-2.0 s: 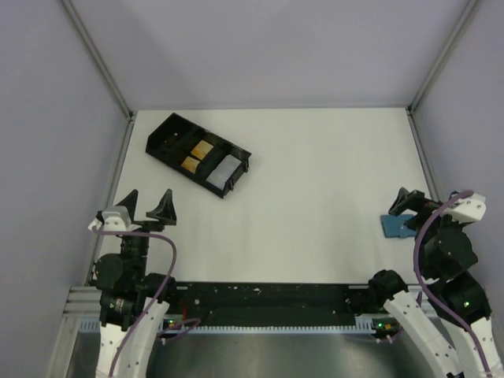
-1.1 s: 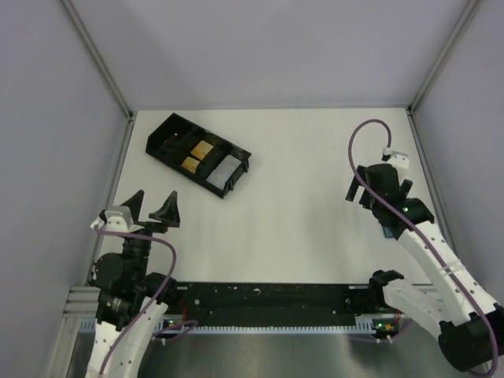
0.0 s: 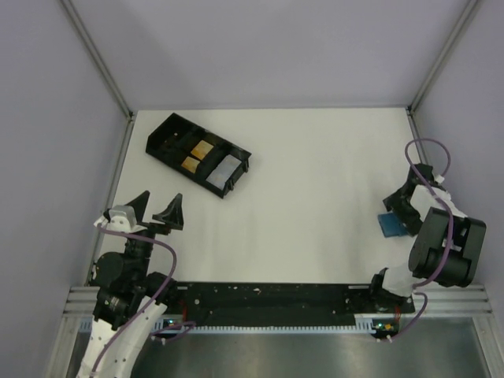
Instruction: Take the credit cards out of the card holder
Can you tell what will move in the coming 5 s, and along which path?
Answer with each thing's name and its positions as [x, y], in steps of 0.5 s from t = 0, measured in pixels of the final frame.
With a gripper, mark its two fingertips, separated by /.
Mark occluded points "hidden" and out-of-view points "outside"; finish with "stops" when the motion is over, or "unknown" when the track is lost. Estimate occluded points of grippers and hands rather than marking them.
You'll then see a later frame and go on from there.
blue card holder: [395, 224] [361, 215] [308, 211] [286, 215] [286, 215] [285, 215] [285, 215] [278, 221] stops
robot's left gripper: [149, 191]/[180, 194] [149, 191]/[180, 194] [150, 190]/[181, 194] [166, 187]/[194, 192] [207, 201]/[229, 203] [208, 206]/[229, 208] [228, 216]/[246, 217] [249, 225]/[264, 223] [264, 223]/[265, 223] stops
robot's right gripper: [390, 213]/[407, 234] [358, 206]/[380, 217] [293, 209]/[316, 207] [277, 210]/[302, 205] [288, 205]/[300, 203] [285, 214]/[290, 212] [288, 213]/[288, 213] [281, 218]/[281, 218] [277, 219]/[277, 219] [295, 219]/[296, 219] [293, 216]/[309, 216]

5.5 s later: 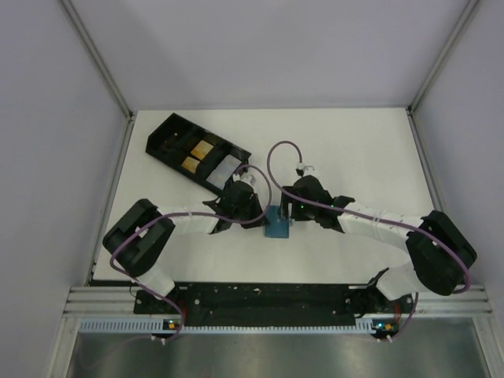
blue card holder: [277, 222] [277, 222] [273, 221] [272, 221] hidden [276, 218] [273, 215] [271, 213] [273, 217] [277, 221] [280, 223]
silver credit card: hidden hidden hidden hidden hidden hidden hidden [278, 217] [281, 219] [285, 223] [288, 225]
robot's left gripper: [268, 223]/[269, 223] [266, 223]/[269, 222] [259, 222]/[284, 227] [256, 217]/[280, 225] [257, 220]/[281, 228] [256, 218]/[275, 224] [244, 210]/[260, 212] [243, 207]/[250, 208] [243, 222]/[250, 222] [248, 227]/[255, 227] [251, 228]/[258, 229]
robot's right gripper: [280, 212]/[299, 212] [303, 222]/[305, 222] [299, 224]/[299, 224] [297, 224]/[297, 224] [297, 223]/[297, 223] [298, 222]/[298, 222] [298, 224]/[298, 224] [300, 228]/[300, 228] [300, 224]/[300, 224] [293, 211]/[303, 211] [284, 216]/[293, 217]

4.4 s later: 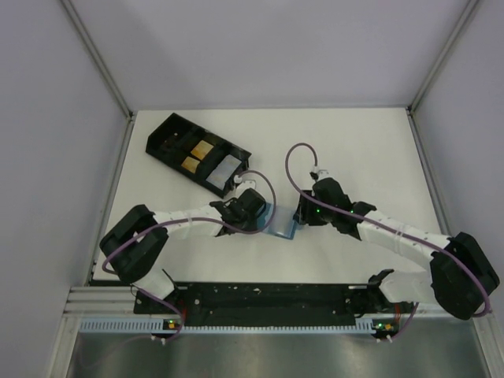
robot's left gripper: [247, 226]/[254, 227] [250, 228]/[257, 228] [252, 229]/[259, 229] [253, 229]/[260, 229] [253, 229]/[260, 230] [254, 230]/[261, 230] [253, 232]/[262, 233] [246, 237]/[256, 237] [257, 229]/[267, 229] [281, 218]/[289, 218] [276, 223]/[284, 224]
robot's right gripper: [295, 217]/[304, 217] [285, 211]/[294, 212] [284, 218]/[292, 219] [287, 216]/[295, 218] [288, 220]/[296, 221] [286, 220]/[293, 221] [278, 218]/[286, 219] [262, 215]/[273, 216] [262, 212]/[272, 212] [280, 198]/[286, 199] [287, 211]/[295, 212]

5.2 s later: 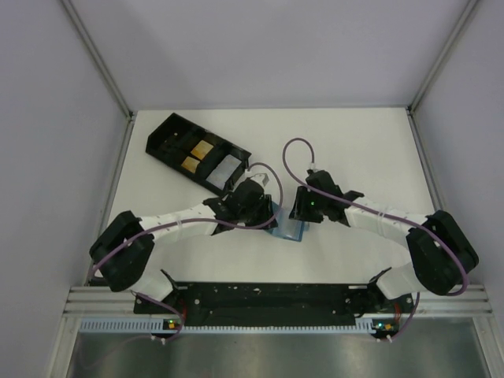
robot's left gripper: [270, 224]/[277, 225] [268, 236]/[269, 236] [270, 237]/[270, 237] [273, 221]/[277, 221] [268, 217]/[269, 217] [265, 226]/[265, 226] stops
robot's right gripper: [291, 217]/[299, 218] [289, 217]/[298, 218] [287, 216]/[296, 218] [289, 216]/[298, 218] [289, 216]/[298, 218] [289, 216]/[298, 218] [285, 217]/[294, 219] [288, 216]/[299, 219] [289, 218]/[300, 220] [286, 218]/[297, 220] [278, 215]/[288, 217]

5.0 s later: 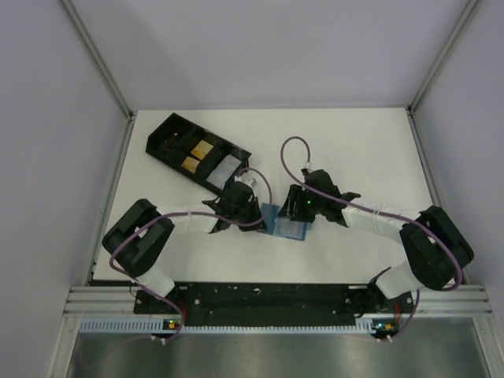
robot's left gripper: [267, 228]/[267, 228] [266, 229]/[266, 229] [262, 228]/[264, 228] [271, 219]/[272, 219] [272, 229]/[273, 229] [274, 229]/[275, 228] [277, 222]/[285, 220] [280, 224]/[287, 222] [281, 227]/[282, 227] stops
robot's right gripper: [279, 215]/[289, 218] [267, 209]/[277, 211] [263, 211]/[272, 214] [263, 211]/[272, 214] [274, 202]/[282, 204] [291, 218]/[297, 219] [294, 218]/[300, 219] [291, 218]/[297, 219] [292, 218]/[296, 218] [295, 218]/[295, 218] [296, 218]/[296, 218]

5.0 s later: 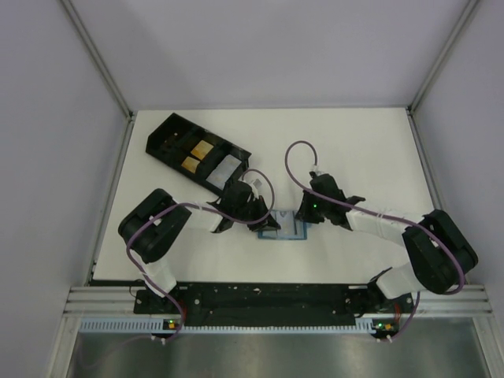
silver credit card: [285, 224] [285, 224] [284, 224] [284, 224] [284, 224] [278, 224] [270, 225] [270, 225] [272, 223] [273, 220] [272, 218]
robot's left gripper: [279, 227]/[279, 227] [279, 227]/[279, 227] [275, 229]/[277, 228] [275, 229]/[278, 227] [278, 229]/[278, 229] [273, 230]/[273, 230] [263, 231]/[263, 231] [263, 231]/[263, 231] [266, 228]/[266, 228] [267, 228]/[267, 228] [265, 223]/[267, 224]
robot's right gripper: [296, 218]/[296, 218] [293, 221]/[293, 221] [293, 221]/[293, 221] [293, 221]/[293, 221] [293, 221]/[293, 221] [294, 221]/[294, 221] [294, 220]/[294, 220] [295, 217]/[304, 217] [279, 212]/[289, 209] [278, 213]/[278, 213] [276, 210]/[276, 210]

